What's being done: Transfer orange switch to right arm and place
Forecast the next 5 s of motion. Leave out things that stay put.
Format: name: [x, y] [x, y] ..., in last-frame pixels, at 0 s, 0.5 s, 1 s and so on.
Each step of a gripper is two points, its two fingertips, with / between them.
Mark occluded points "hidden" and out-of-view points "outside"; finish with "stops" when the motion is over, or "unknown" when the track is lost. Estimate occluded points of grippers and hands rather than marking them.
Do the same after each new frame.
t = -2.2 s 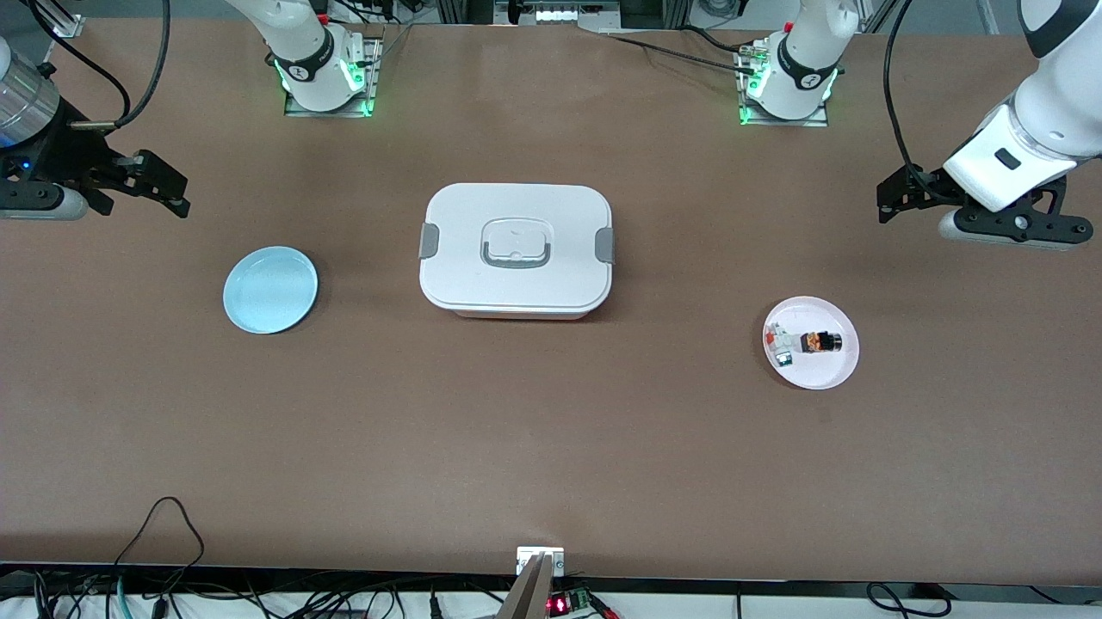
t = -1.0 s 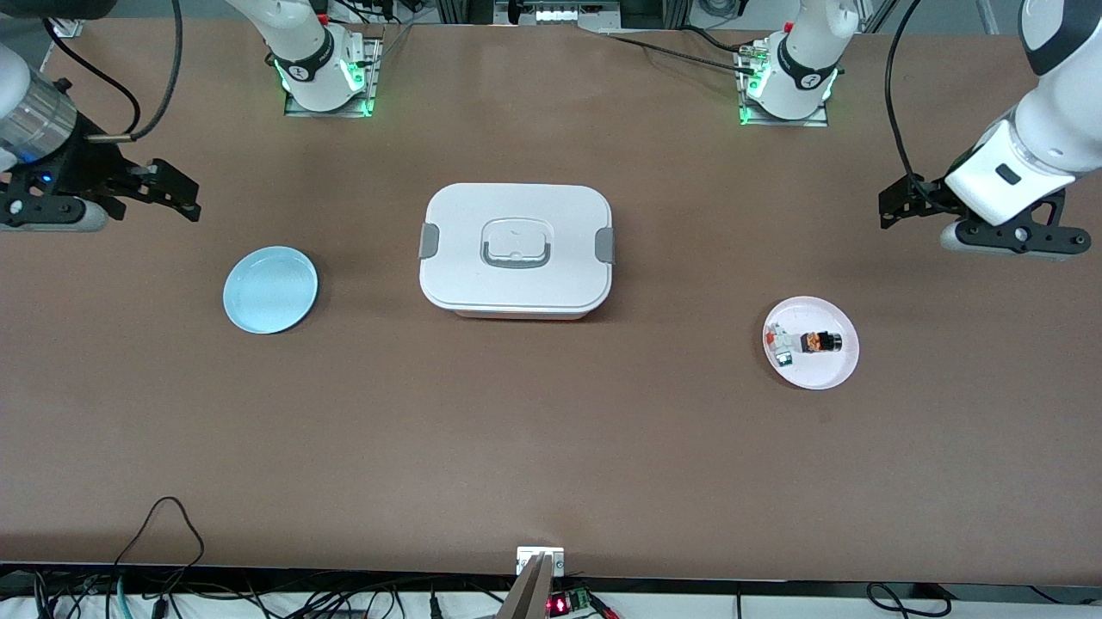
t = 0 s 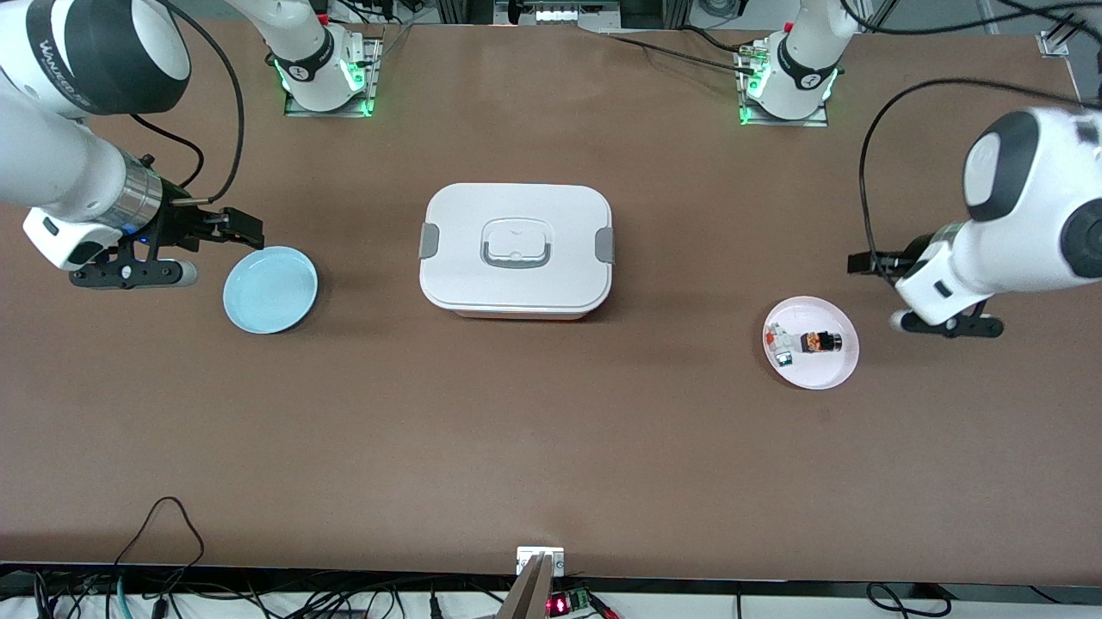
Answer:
orange and black switch: [821, 342] [821, 342] [821, 342] [821, 342] [821, 342] [821, 342] [811, 332] [795, 316] [778, 299] [683, 297] [570, 299]
robot's left gripper: [852, 270]/[908, 273] [803, 328]/[851, 331] [793, 339]/[838, 343] [805, 346]/[851, 348] [804, 346]/[847, 347] [801, 345]/[839, 345] [809, 333]/[843, 334] [818, 301]/[853, 306] [765, 278]/[781, 307] [681, 273]/[678, 319] [561, 276]/[559, 327]
robot's right gripper: [198, 245]/[257, 244] [206, 254]/[265, 252] [217, 265]/[274, 263] [225, 266]/[281, 263] [230, 266]/[287, 263] [230, 266]/[287, 263] [229, 266]/[285, 263] [229, 266]/[285, 263] [262, 263]/[312, 256] [324, 259]/[357, 249] [362, 264]/[374, 260]

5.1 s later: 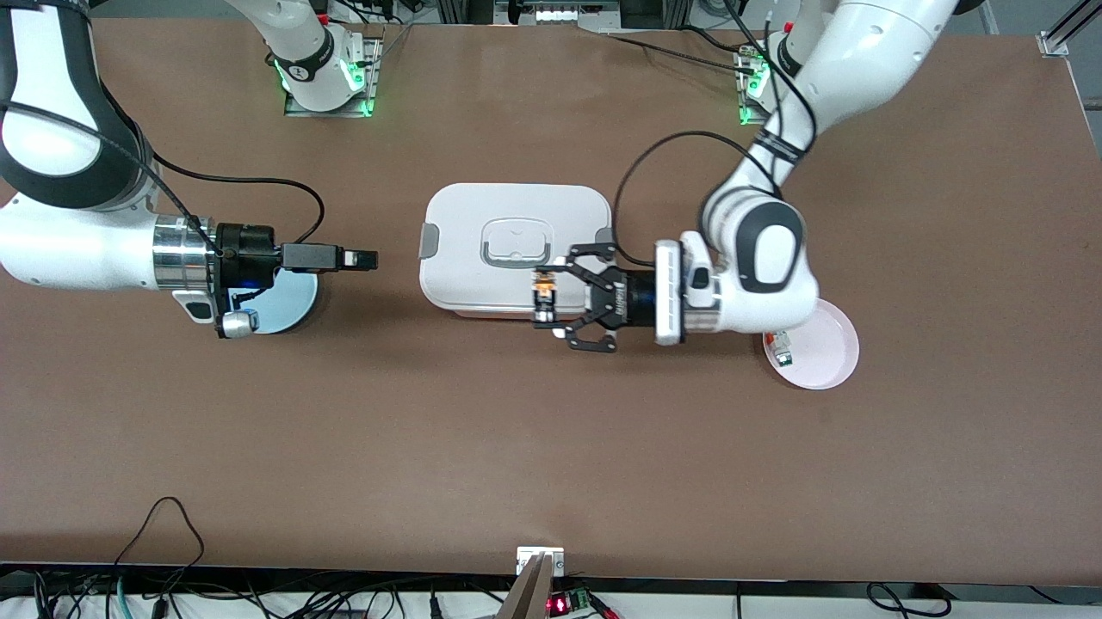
orange and black switch: [544, 299] [460, 261] [439, 253] [437, 256] [439, 258] [439, 258] [438, 259] [406, 263] [354, 266] [277, 268] [270, 276]
robot's left gripper: [532, 272]/[532, 322] [436, 229]/[441, 278] [425, 231]/[433, 280] [425, 233]/[433, 282] [426, 234]/[434, 282] [425, 234]/[434, 283] [442, 237]/[454, 303] [530, 250]/[531, 319] [648, 274]/[652, 333] [777, 263]/[797, 314] [848, 235]/[894, 279]
robot's right gripper: [370, 263]/[377, 261] [396, 269]/[392, 275] [430, 269]/[431, 274] [443, 262]/[443, 268] [453, 260]/[454, 264] [455, 262]/[455, 264] [453, 266]/[453, 268] [428, 266]/[437, 263] [355, 276]/[367, 258] [276, 282]/[282, 260] [267, 292]/[272, 273]

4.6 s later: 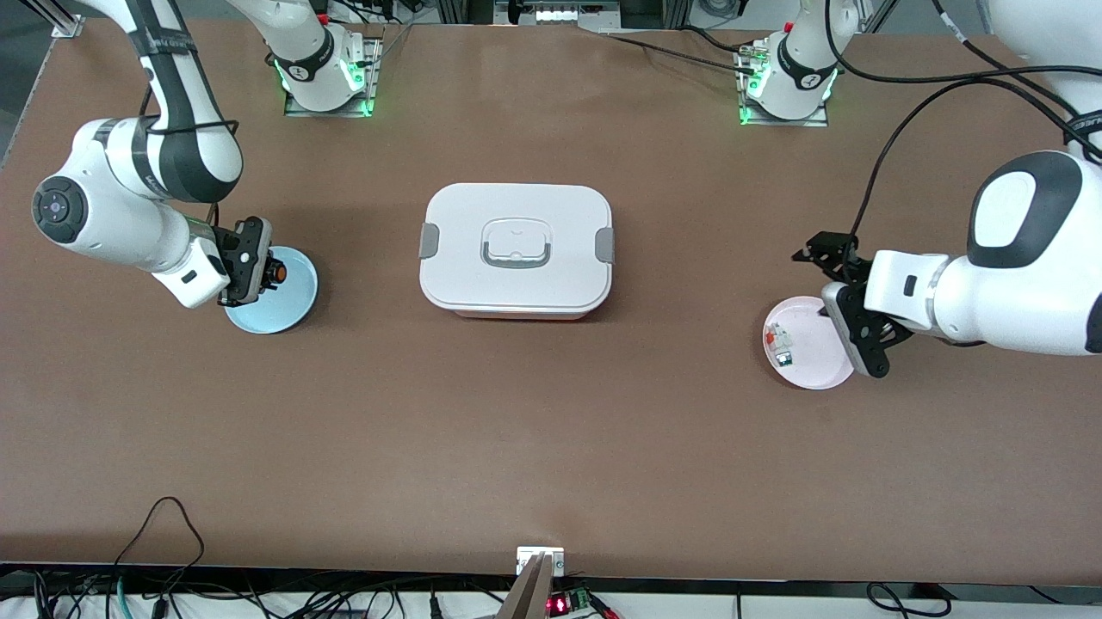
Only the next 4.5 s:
robot's left gripper: [797, 256]/[820, 306] [844, 230]/[897, 270] [873, 256]/[942, 274] [892, 233]/[960, 245] [887, 234]/[954, 245] [888, 239]/[956, 250] [897, 241]/[966, 251] [903, 237]/[972, 246] stops
robot's right gripper: [270, 286]/[275, 265] [270, 293]/[275, 274] [276, 298]/[281, 279] [262, 315]/[278, 274] [228, 306]/[260, 264] [181, 274]/[231, 241] [128, 208]/[194, 196] [112, 188]/[180, 187] [106, 192]/[174, 192] [99, 192]/[170, 191]

